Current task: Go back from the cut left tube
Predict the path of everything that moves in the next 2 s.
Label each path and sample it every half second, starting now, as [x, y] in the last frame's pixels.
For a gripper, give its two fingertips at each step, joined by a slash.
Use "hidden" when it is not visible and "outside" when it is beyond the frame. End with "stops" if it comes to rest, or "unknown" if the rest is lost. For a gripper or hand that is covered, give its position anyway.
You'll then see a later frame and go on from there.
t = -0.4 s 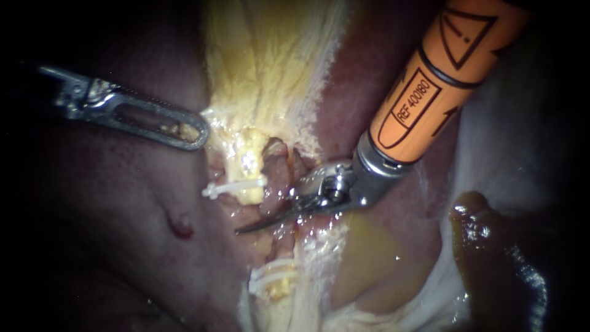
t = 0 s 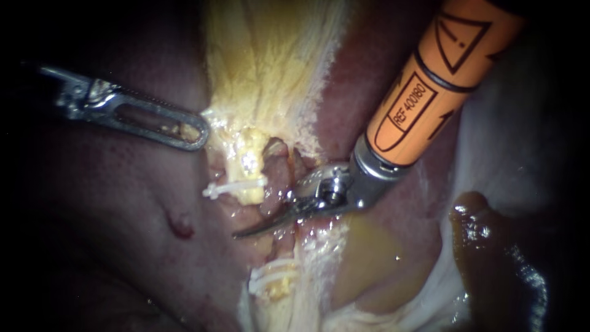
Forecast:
right gripper: [232, 234]/[233, 236] [229, 227]/[240, 262] [282, 215]/[291, 262] [326, 192]/[335, 242] [371, 169]/[379, 221]

